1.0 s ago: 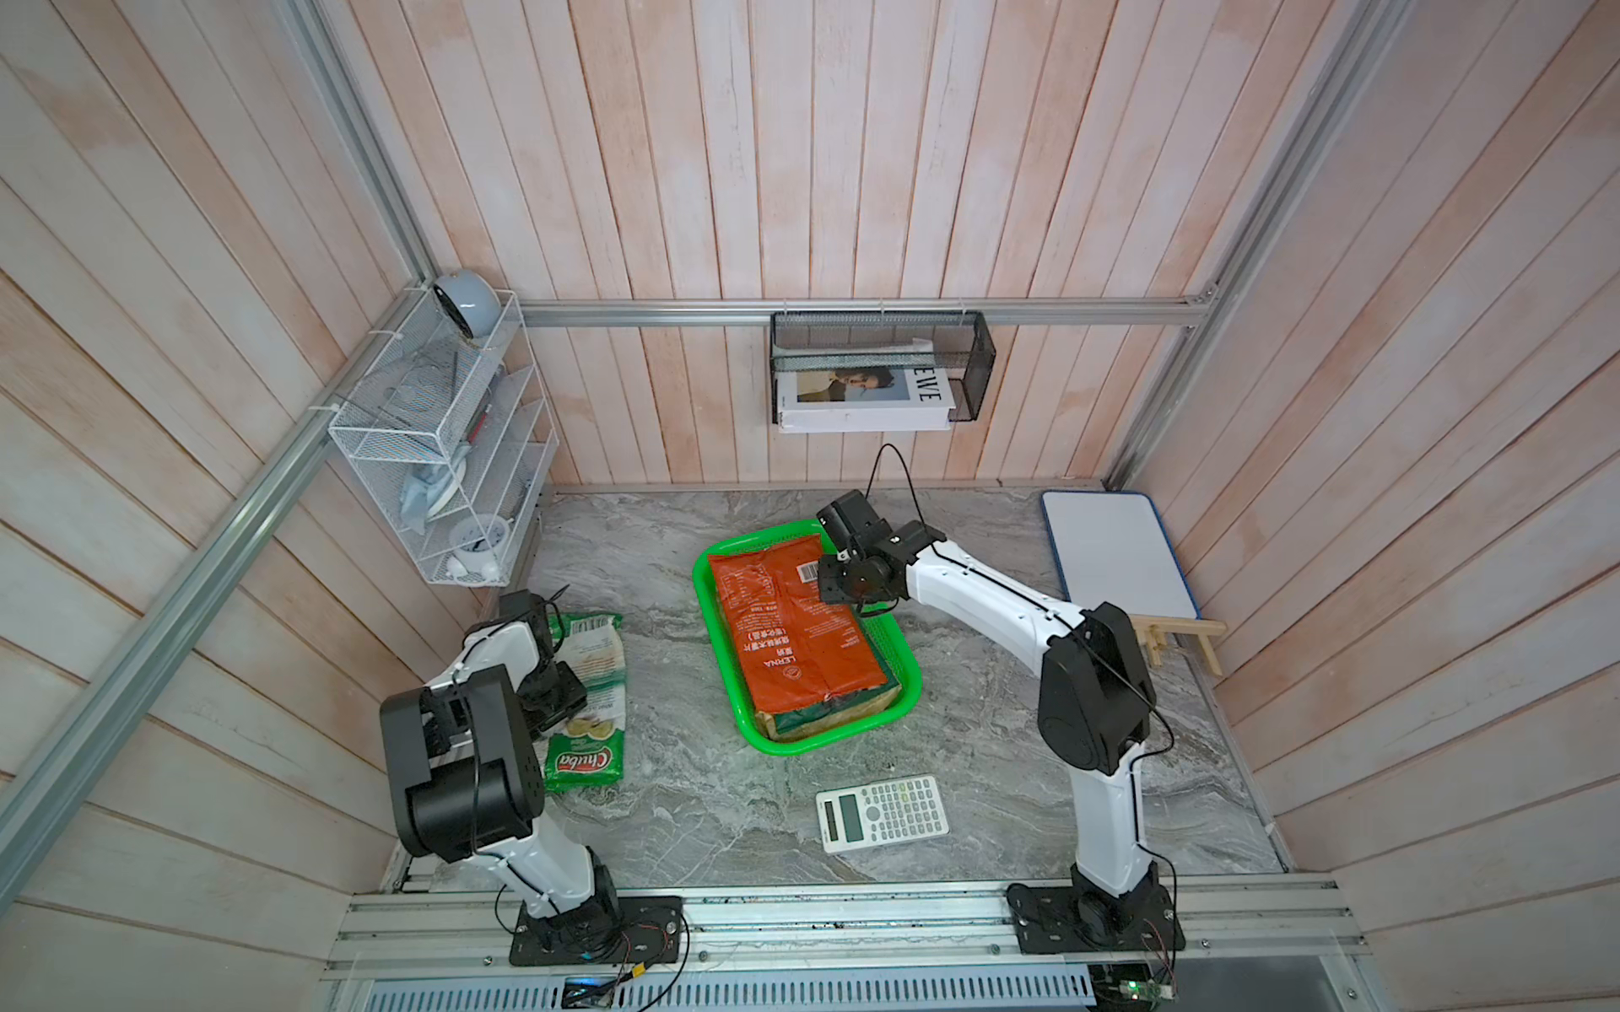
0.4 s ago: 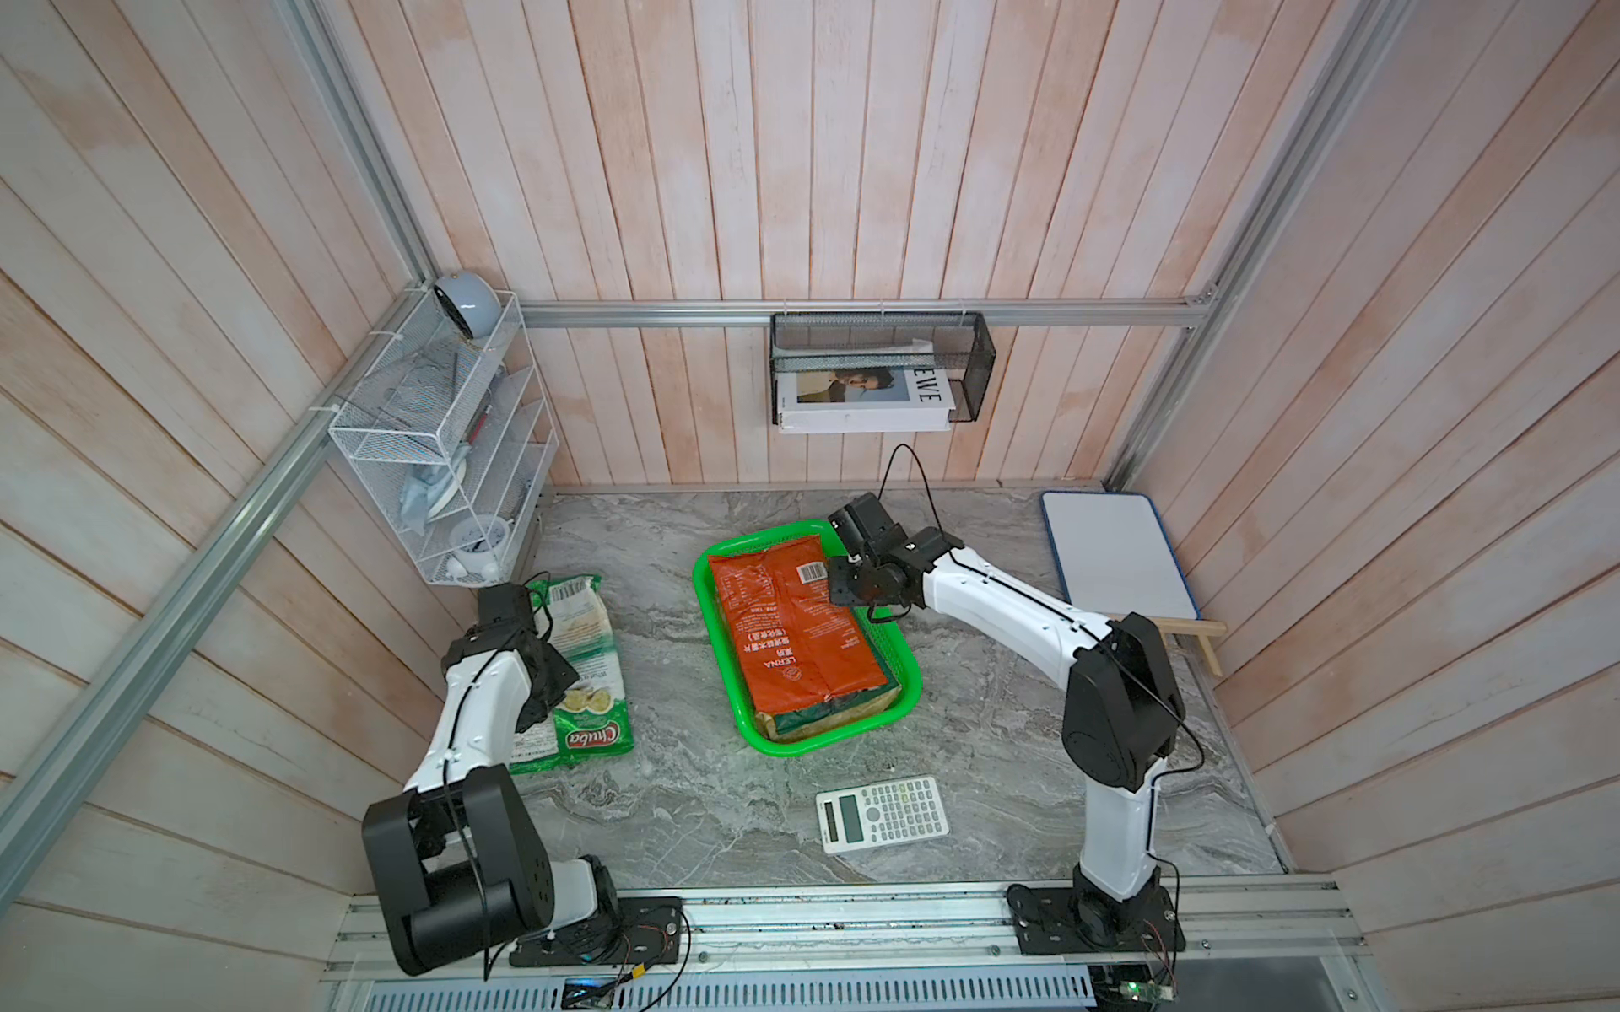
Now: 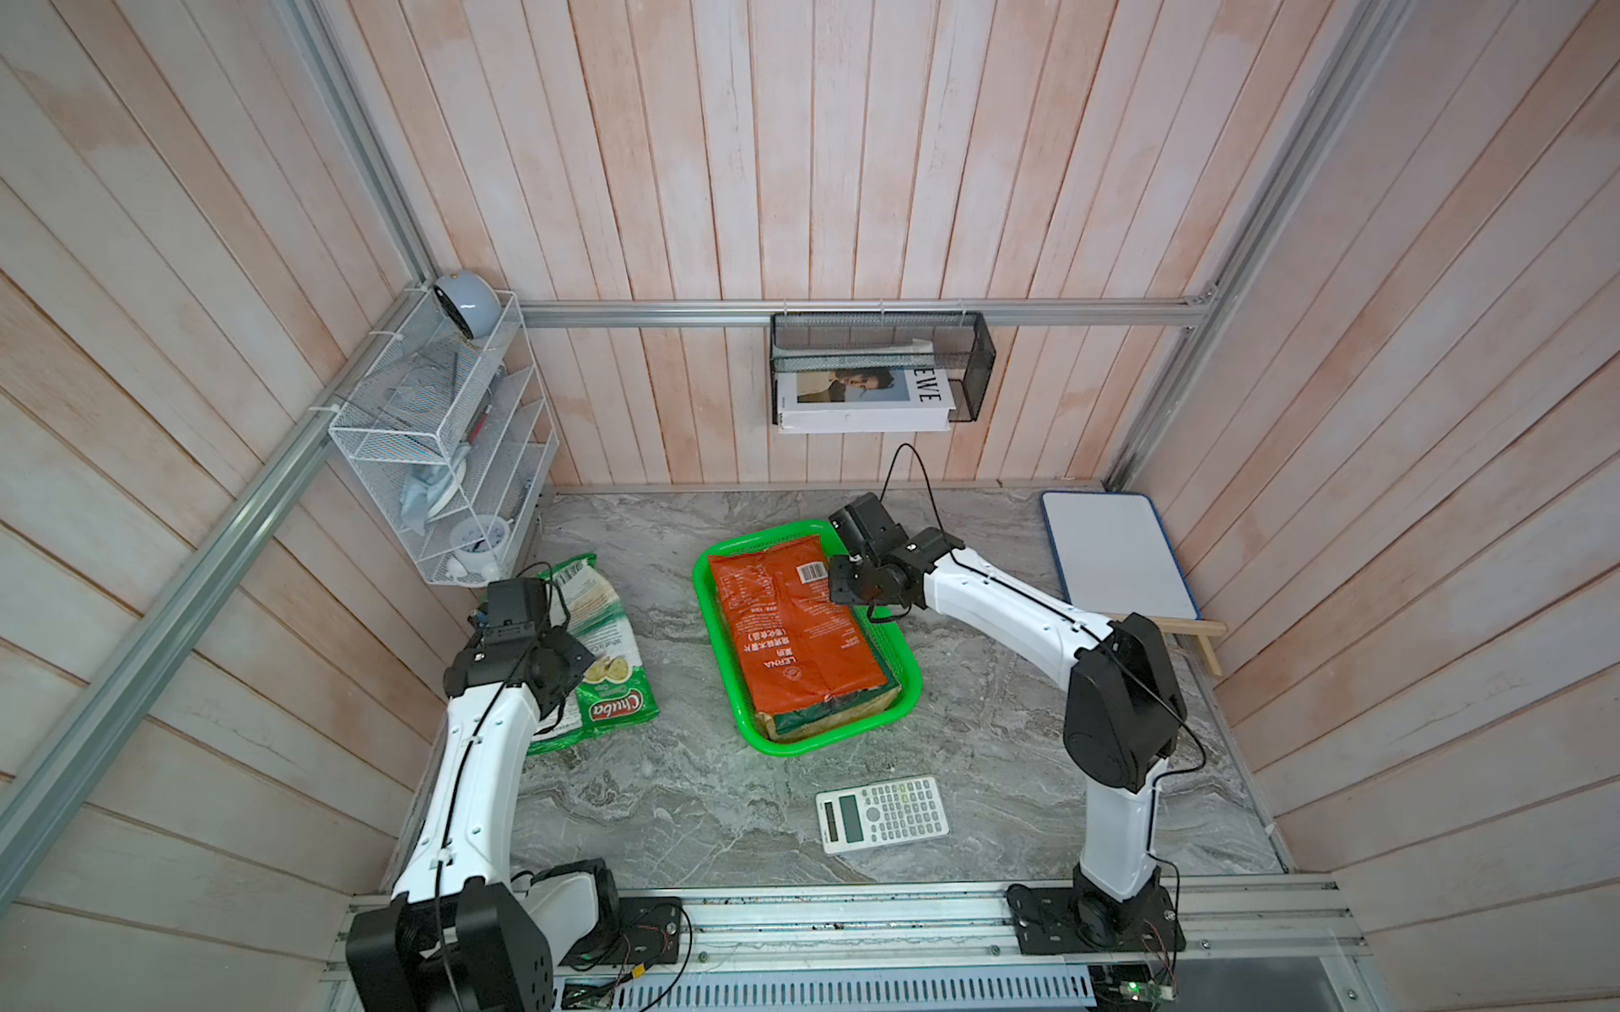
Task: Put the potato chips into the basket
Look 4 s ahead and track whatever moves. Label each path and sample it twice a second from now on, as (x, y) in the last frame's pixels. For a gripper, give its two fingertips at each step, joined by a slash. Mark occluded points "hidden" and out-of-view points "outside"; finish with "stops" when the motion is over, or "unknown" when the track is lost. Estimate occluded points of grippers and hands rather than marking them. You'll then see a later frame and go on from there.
green and white potato chip bag: (580, 653) (635, 544) (795, 562) (800, 611) (802, 640) stops
robot's left gripper: (564, 673)/(565, 673) (634, 581)/(634, 580) (784, 598)/(784, 597) (799, 666)/(799, 665) (790, 683)/(820, 634) (674, 576)/(732, 540) (551, 620)/(615, 598) (553, 627)/(615, 606) (563, 631)/(623, 611)
robot's right gripper: (837, 584)/(855, 585) (867, 570)/(886, 572) (917, 564)/(936, 567) (927, 581)/(946, 585) (925, 583)/(944, 587) (987, 572)/(1006, 579) (1085, 632)/(1104, 637) (1069, 616)/(1087, 620) (1040, 610)/(1102, 623)

